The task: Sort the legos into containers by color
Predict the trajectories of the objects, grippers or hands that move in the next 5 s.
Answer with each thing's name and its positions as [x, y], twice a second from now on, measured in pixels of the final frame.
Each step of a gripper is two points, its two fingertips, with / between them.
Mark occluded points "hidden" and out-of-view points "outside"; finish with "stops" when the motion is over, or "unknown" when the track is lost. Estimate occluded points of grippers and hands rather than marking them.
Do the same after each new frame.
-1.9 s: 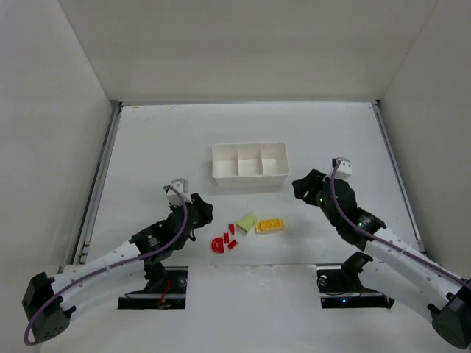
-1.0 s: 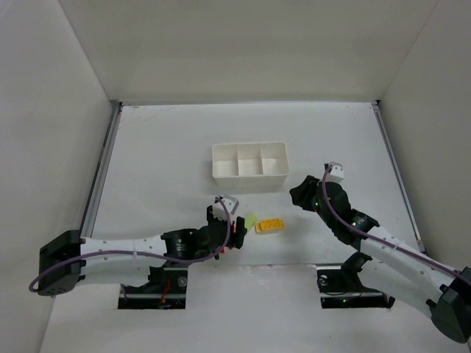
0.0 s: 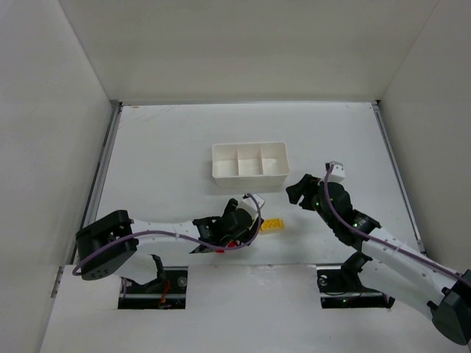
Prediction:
light green curved lego: hidden hidden hidden hidden hidden hidden [260, 218] [262, 218] hidden hidden [263, 208]
small red lego: [233, 244] [233, 244] [233, 244] [240, 253] stops
robot's left gripper: [238, 217]/[254, 229] [245, 217]/[257, 226] [245, 217]/[255, 226] [248, 220]/[255, 226] [242, 210]/[250, 215] [246, 211]/[253, 216] [256, 219]/[263, 226] [257, 215]/[264, 223] [257, 213]/[263, 221] [257, 213]/[263, 221] [252, 206]/[265, 219]
robot's right gripper: [288, 188]/[302, 191] [287, 189]/[302, 192] [287, 188]/[302, 191] [284, 192]/[298, 194] [279, 197]/[292, 198] [264, 208]/[275, 205] [262, 204]/[273, 202] [259, 211]/[270, 210] [259, 214]/[266, 213] [259, 214]/[263, 215] [263, 207]/[266, 208]

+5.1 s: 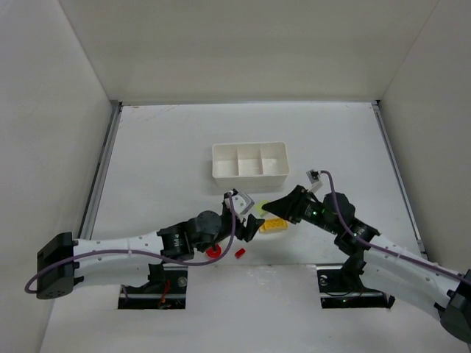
light green curved lego: [263, 208] [265, 199] [266, 198] [265, 197] [264, 197] [264, 196] [265, 197] [264, 201] [260, 199] [258, 186] [258, 180]
small light green lego: [259, 208] [261, 201] [261, 199] [261, 199] [260, 198] [260, 197] [261, 198] [260, 203] [256, 201] [254, 189] [253, 180]
robot's left gripper: [251, 206]/[264, 219] [256, 200]/[266, 209] [257, 199]/[265, 206] [257, 198]/[265, 205] [257, 198]/[265, 205] [257, 195]/[266, 203] [258, 196]/[266, 204] [258, 202]/[266, 210] [247, 197]/[258, 211] [231, 170]/[239, 175] [249, 187]/[254, 195]
robot's right gripper: [263, 206]/[266, 207] [265, 198]/[267, 201] [265, 197]/[267, 200] [265, 196]/[267, 199] [265, 196]/[266, 200] [264, 196]/[265, 200] [265, 197]/[265, 201] [263, 201]/[264, 205] [259, 199]/[259, 202] [257, 185]/[256, 190] [259, 177]/[258, 182]

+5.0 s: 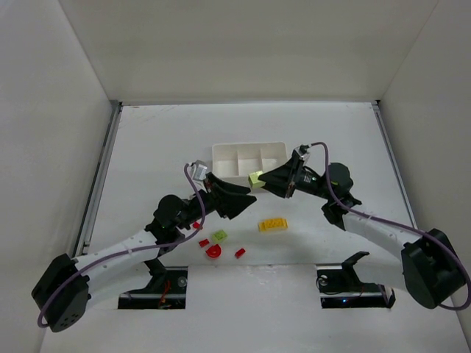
light green curved lego: [258, 179] [260, 179] [258, 181] [257, 179] [258, 178] [254, 180] [253, 179] [254, 180] [255, 180] [258, 177] [265, 173]
small light green lego: [253, 180] [255, 180] [253, 182] [252, 180] [253, 178] [250, 183] [249, 182] [249, 182] [249, 182] [248, 182] [243, 182]
robot's left gripper: [249, 188]/[255, 196] [244, 180]/[247, 177] [248, 181]/[250, 175] [246, 179]/[249, 172] [246, 181]/[250, 174] [249, 181]/[251, 176] [248, 179]/[250, 175] [247, 179]/[249, 175] [247, 180]/[249, 176] [246, 180]/[248, 176] [239, 178]/[241, 175]

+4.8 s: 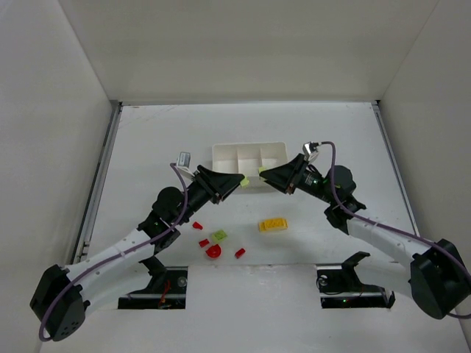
light green curved lego: [263, 173] [269, 174] [271, 167] [273, 162] hidden hidden [274, 173] [274, 173] [274, 173] [274, 173] hidden
small light green lego: [244, 182] [240, 182] [243, 185] [252, 178] [267, 160] hidden [266, 160] stops
robot's left gripper: [241, 178]/[243, 175] [236, 179]/[239, 176] [238, 183]/[243, 181] [241, 179]/[247, 177] [263, 153]/[271, 151] [272, 158]/[286, 159] [248, 147]/[269, 148] [202, 179]/[220, 177] [192, 185]/[211, 182] [170, 179]/[189, 172] [176, 179]/[196, 173]
robot's right gripper: [260, 174]/[260, 177] [266, 175]/[268, 179] [270, 152]/[276, 155] [270, 152]/[283, 157] [310, 157]/[314, 159] [312, 168]/[317, 171] [276, 194]/[279, 194] [223, 243]/[240, 235] [215, 239]/[234, 230] [214, 238]/[226, 233] [228, 200]/[240, 198]

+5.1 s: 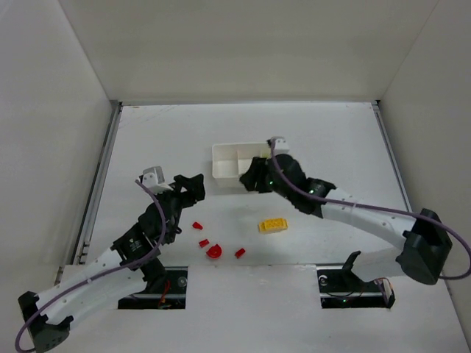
long yellow lego plate: [273, 224] [273, 224] [273, 224] [273, 224] [273, 224] [273, 224] hidden hidden hidden [255, 188] [238, 183]
yellow curved lego: [274, 229] [274, 229] [274, 229] [274, 229] hidden hidden hidden hidden hidden hidden [232, 184]
robot's left gripper: [181, 180]/[201, 174] [210, 189]/[229, 188] [219, 197]/[239, 198] [257, 213]/[272, 227] [274, 215]/[285, 233] [269, 220]/[277, 235] [269, 220]/[275, 232] [272, 221]/[277, 234] [273, 221]/[277, 230] [242, 179]/[250, 185] [232, 186]/[237, 187]
robot's right gripper: [242, 178]/[254, 178] [274, 158]/[286, 160] [279, 151]/[290, 153] [309, 176]/[313, 178] [306, 178]/[310, 180] [304, 179]/[308, 181] [302, 180]/[307, 183] [302, 182]/[306, 184] [301, 182]/[305, 184] [296, 182]/[302, 184] [266, 197]/[272, 195]

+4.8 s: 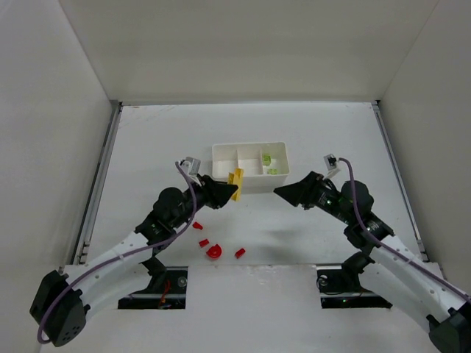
long yellow lego plate: [238, 184] [239, 183] [241, 183] [244, 187] [246, 188] [252, 180] [252, 160] [250, 165] stops
yellow curved lego: [231, 184] [233, 183] [235, 183] [238, 187] [239, 188] [234, 189] [229, 191] [228, 191] [231, 177] [243, 158] [254, 162]
robot's left gripper: [229, 183]/[236, 185] [232, 179]/[234, 178] [236, 184]/[237, 182] [239, 189]/[239, 187] [239, 190]/[240, 188] [234, 190]/[235, 188] [227, 191]/[229, 189] [225, 193]/[228, 191] [226, 185]/[231, 183] [239, 157]/[247, 156] [244, 161]/[259, 162]
robot's right gripper: [275, 189]/[281, 190] [250, 205]/[257, 200] [245, 201]/[250, 197] [243, 198]/[247, 195] [243, 197]/[245, 196] [255, 187]/[256, 185] [249, 164]/[253, 166] [248, 163]/[256, 165] [256, 156]/[267, 158] [282, 174]/[291, 176] [285, 177]/[294, 179]

